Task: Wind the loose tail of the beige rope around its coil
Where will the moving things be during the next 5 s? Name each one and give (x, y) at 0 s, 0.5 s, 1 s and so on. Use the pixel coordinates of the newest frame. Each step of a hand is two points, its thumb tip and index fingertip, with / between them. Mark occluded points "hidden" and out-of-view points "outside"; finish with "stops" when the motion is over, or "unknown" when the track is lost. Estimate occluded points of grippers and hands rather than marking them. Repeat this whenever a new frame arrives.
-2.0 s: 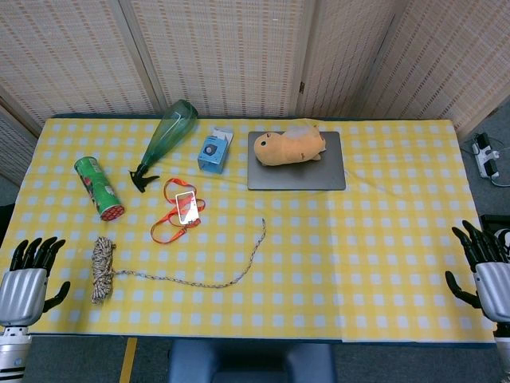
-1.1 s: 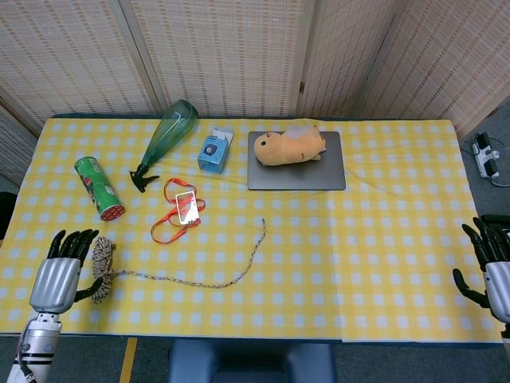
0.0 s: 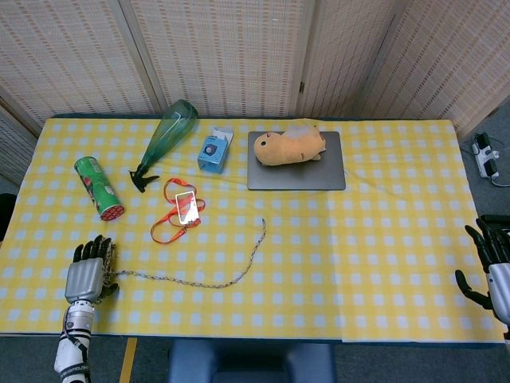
beige coiled rope: (111, 272) (100, 263) (98, 262) (100, 261) (102, 258) (114, 243) (123, 242) (122, 244) (119, 245) stops
left robot hand: (117, 286)/(109, 239) (97, 279)/(80, 236) (93, 278)/(81, 245) (92, 277)/(81, 249) (91, 271)/(85, 253) (104, 257)/(101, 237) (112, 256)/(110, 236) (111, 258)/(109, 237) (109, 261)/(106, 239) stops
right robot hand: (457, 271)/(465, 226) (459, 271)/(467, 227) (459, 272)/(468, 227) (461, 274)/(469, 229) (461, 273)/(471, 228) (434, 266)/(435, 222) (342, 254)/(329, 232) (273, 250)/(264, 240) (261, 249)/(254, 241) (255, 250)/(248, 242) (255, 252)/(249, 244)

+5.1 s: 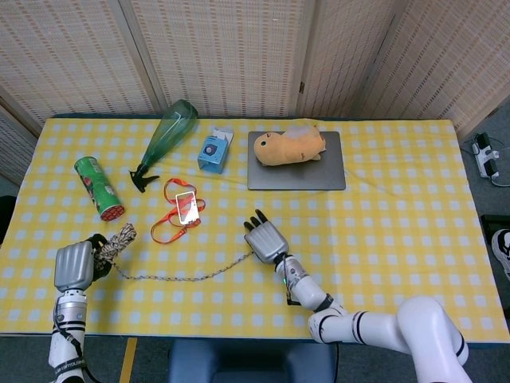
beige coiled rope: (119, 247) (123, 241) (165, 235) (210, 248) (224, 258) (206, 248) (186, 223) (179, 214) (188, 222) (200, 239) (209, 253)
left robot hand: (109, 263)/(107, 241) (112, 256)/(111, 235) (154, 248)/(154, 226) (200, 259)/(204, 235) (215, 273)/(222, 244) (199, 269)/(202, 233) (183, 239)/(180, 209) (175, 228)/(172, 201) (187, 234)/(184, 210) (198, 252)/(198, 227) (204, 270)/(207, 240)
right robot hand: (256, 252)/(249, 244) (258, 249)/(253, 242) (255, 244)/(251, 238) (230, 222)/(227, 215) (238, 201)/(237, 195) (282, 211)/(280, 206) (302, 251)/(296, 244) (267, 272)/(262, 267) (231, 260)/(224, 253) (226, 235)/(221, 229) (239, 216)/(236, 210)

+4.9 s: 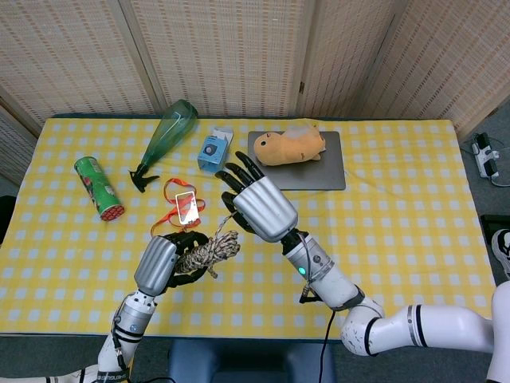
beige coiled rope: (210, 253) (205, 255) (184, 228) (173, 211) (168, 202) (175, 211) (188, 226) (200, 240) (204, 247) (200, 250) (192, 240)
left robot hand: (205, 268)/(208, 240) (201, 276)/(202, 239) (180, 255)/(178, 214) (171, 235)/(166, 197) (165, 221)/(160, 190) (171, 225)/(168, 199) (186, 238)/(185, 213) (197, 249)/(198, 226) (200, 259)/(200, 233) (198, 265)/(198, 235) (191, 259)/(188, 225)
right robot hand: (235, 216)/(232, 210) (256, 215)/(253, 210) (267, 239)/(262, 233) (264, 252)/(258, 246) (253, 264)/(247, 258) (232, 263)/(226, 257) (203, 250)/(197, 244) (207, 234)/(202, 227) (220, 221)/(217, 214) (232, 222)/(229, 216) (235, 232)/(230, 225)

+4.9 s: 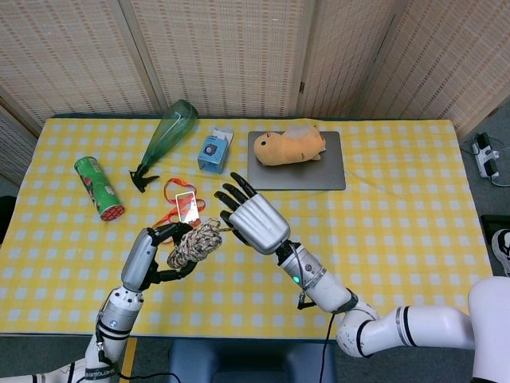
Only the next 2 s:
beige coiled rope: (195, 244) (179, 226) (167, 222) (157, 218) (153, 217)
left robot hand: (194, 263)/(192, 228) (178, 246)/(174, 211) (166, 238)/(162, 208) (156, 232)/(152, 205) (153, 231)/(149, 203)
right robot hand: (233, 231)/(229, 224) (242, 233)/(237, 226) (299, 232)/(296, 224) (358, 248)/(357, 222) (395, 272)/(396, 219)

